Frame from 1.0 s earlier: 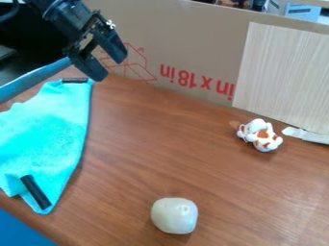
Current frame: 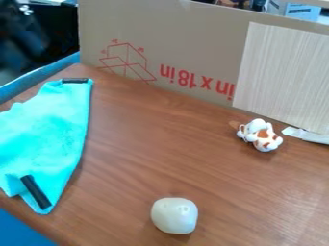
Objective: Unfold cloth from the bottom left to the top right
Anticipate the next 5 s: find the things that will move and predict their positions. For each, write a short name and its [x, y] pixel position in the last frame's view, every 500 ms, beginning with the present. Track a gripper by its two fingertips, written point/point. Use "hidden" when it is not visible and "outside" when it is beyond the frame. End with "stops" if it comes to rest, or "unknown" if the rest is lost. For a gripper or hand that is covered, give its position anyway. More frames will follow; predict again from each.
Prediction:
turquoise cloth: [42, 141] [42, 141] [42, 141] [42, 141] [42, 141] [42, 141] [42, 140] [42, 140] [43, 139] [45, 142] [53, 140]
black robot gripper: [42, 52]/[22, 69] outside outside outside outside outside outside outside [12, 116]/[7, 122] [60, 101]/[55, 106] [107, 104]/[102, 109]

